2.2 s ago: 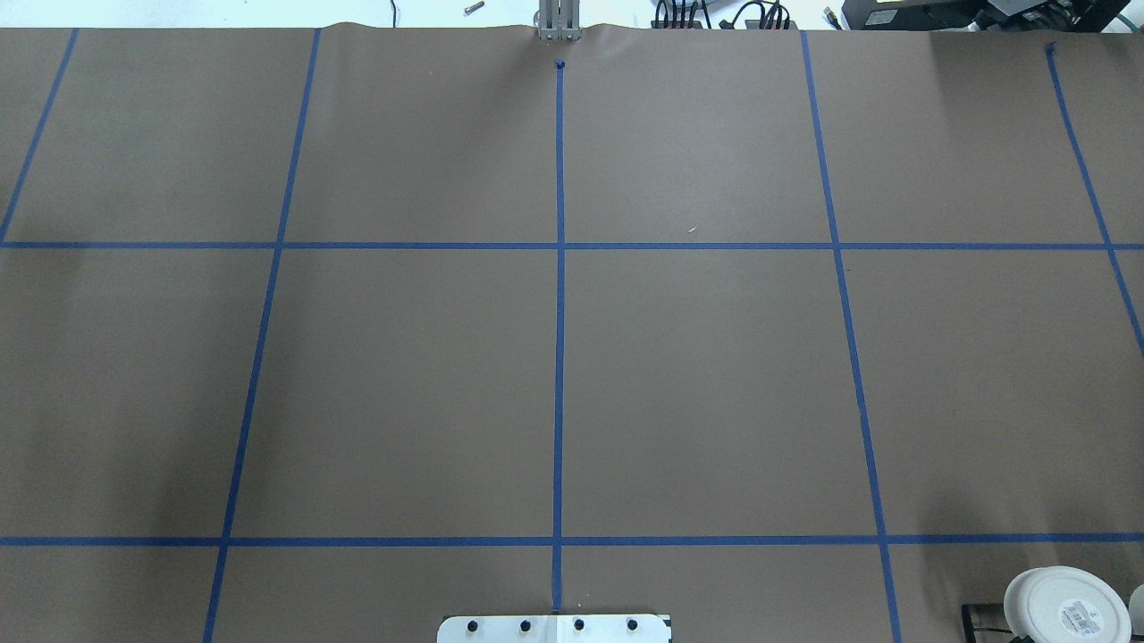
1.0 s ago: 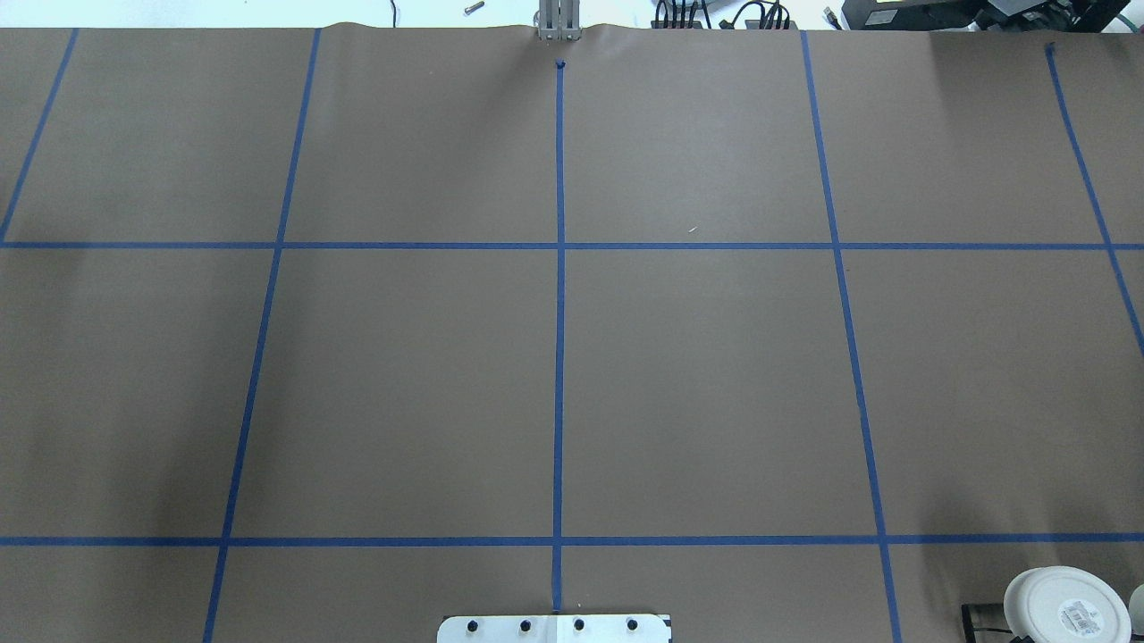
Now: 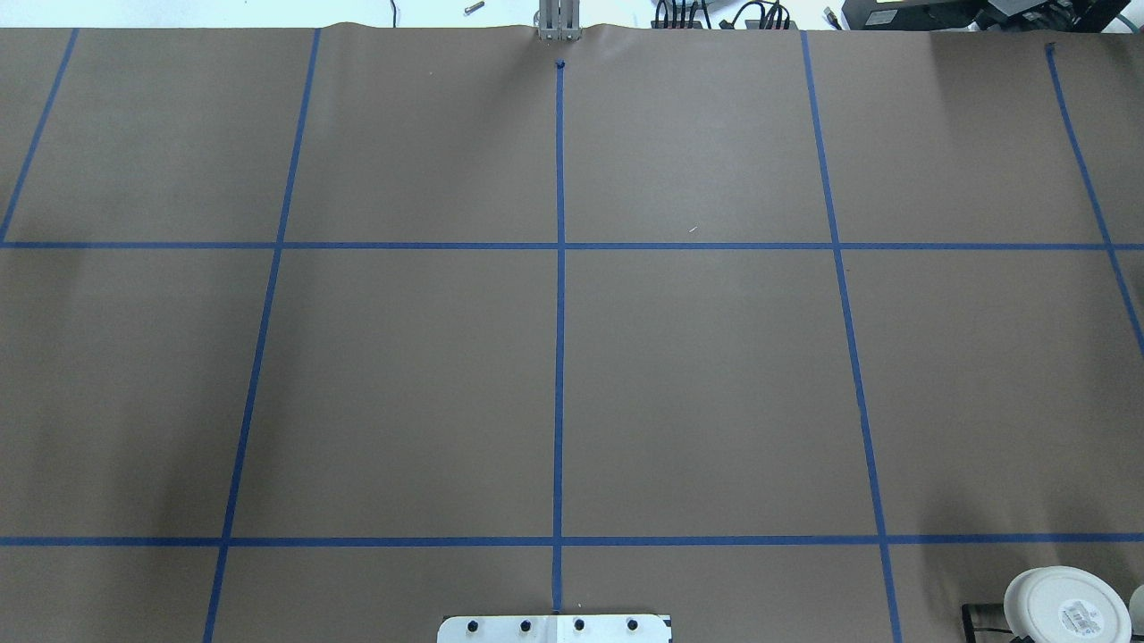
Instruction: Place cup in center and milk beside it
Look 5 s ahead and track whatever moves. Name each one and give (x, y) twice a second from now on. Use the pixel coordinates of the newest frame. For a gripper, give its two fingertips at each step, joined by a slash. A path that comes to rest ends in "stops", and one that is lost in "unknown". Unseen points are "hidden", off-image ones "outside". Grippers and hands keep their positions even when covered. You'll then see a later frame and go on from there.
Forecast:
white mug: hidden (1103, 96) (939, 84) (705, 126) (646, 166) (600, 204) (588, 226) stops
right gripper: outside outside (974, 73)/(985, 86) (727, 118)/(738, 134) (663, 161)/(676, 175) (614, 200)/(627, 215) (599, 223)/(611, 237) (577, 196)/(627, 244) (646, 135)/(709, 189) (810, 111)/(880, 152) (934, 110)/(1009, 133)

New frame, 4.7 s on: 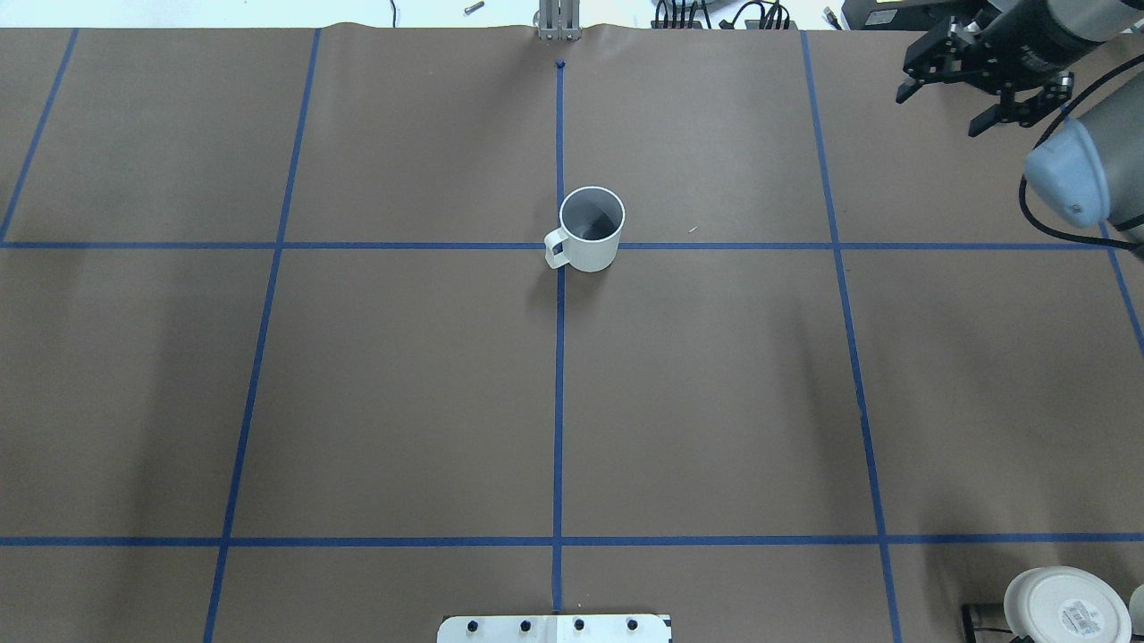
right gripper: (897, 102)/(971, 134) (971, 118)/(1047, 132) (989, 129)/(1067, 140) (997, 138)/(1076, 147) (995, 141)/(1072, 150) stops

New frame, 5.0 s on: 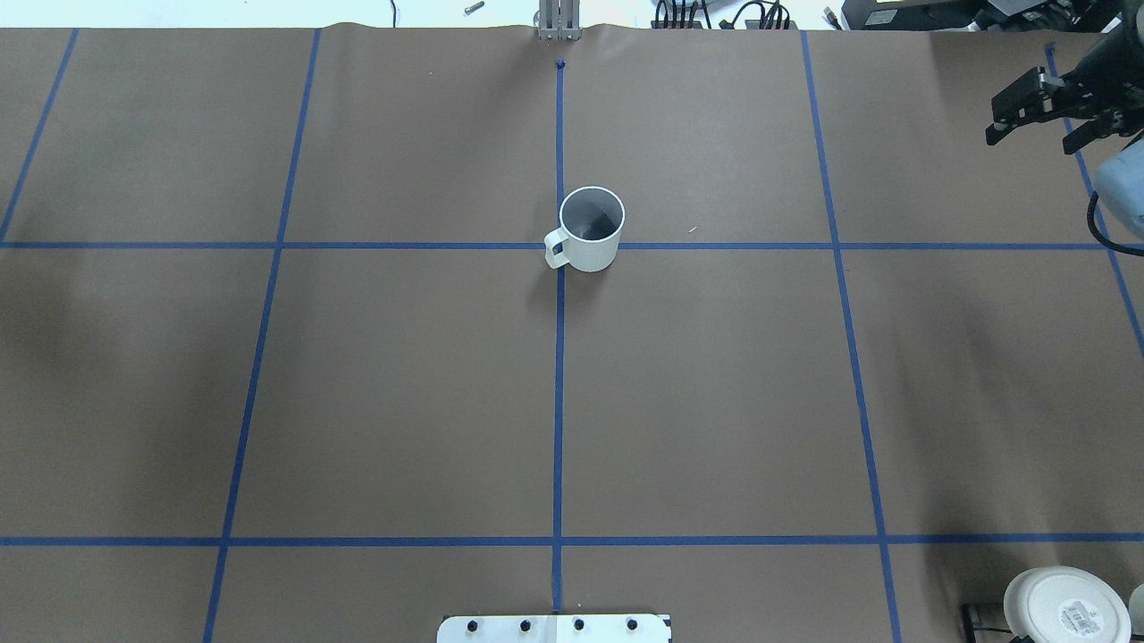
blue and white milk carton: hidden hidden (79, 118) (305, 167) (459, 197) (494, 210) (503, 221) (509, 229) stops
left gripper: outside outside (0, 75)/(45, 70) (233, 119)/(305, 115) (410, 163)/(475, 158) (447, 182)/(515, 175) (454, 196)/(529, 187) (444, 196)/(524, 184) (393, 162)/(478, 150) outside outside

